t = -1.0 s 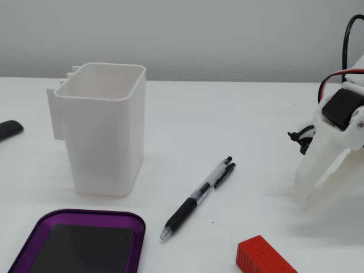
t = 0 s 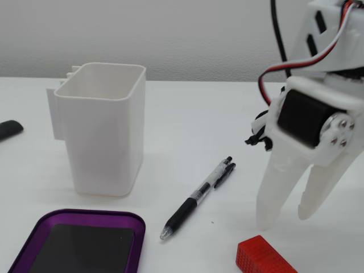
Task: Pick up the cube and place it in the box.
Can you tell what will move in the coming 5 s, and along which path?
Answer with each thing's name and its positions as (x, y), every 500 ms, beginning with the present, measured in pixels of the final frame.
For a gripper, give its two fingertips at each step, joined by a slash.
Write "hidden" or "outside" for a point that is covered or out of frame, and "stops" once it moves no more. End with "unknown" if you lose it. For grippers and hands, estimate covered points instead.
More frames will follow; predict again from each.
red block: (267, 268) (267, 268) (269, 269) (274, 268) (266, 249) (174, 192) (106, 233) (62, 257) (42, 259) (23, 264) (38, 263)
white robot gripper: (262, 229)/(303, 218) (241, 247)/(289, 229) (231, 258)/(279, 244) (240, 272)/(281, 258) (233, 252)/(266, 239) (131, 186)/(184, 183) (71, 232)/(122, 233) (31, 259)/(83, 262) (30, 259)/(79, 260) (65, 224)/(107, 230) (140, 139)/(181, 148)

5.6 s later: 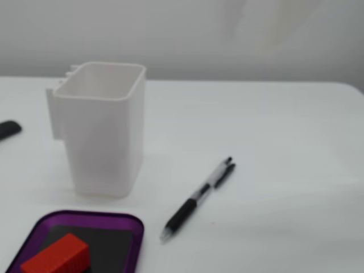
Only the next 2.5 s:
white robot gripper: (229, 38)/(270, 50) (255, 118)/(282, 130) (276, 172)/(290, 183) (286, 187)/(292, 195) stops

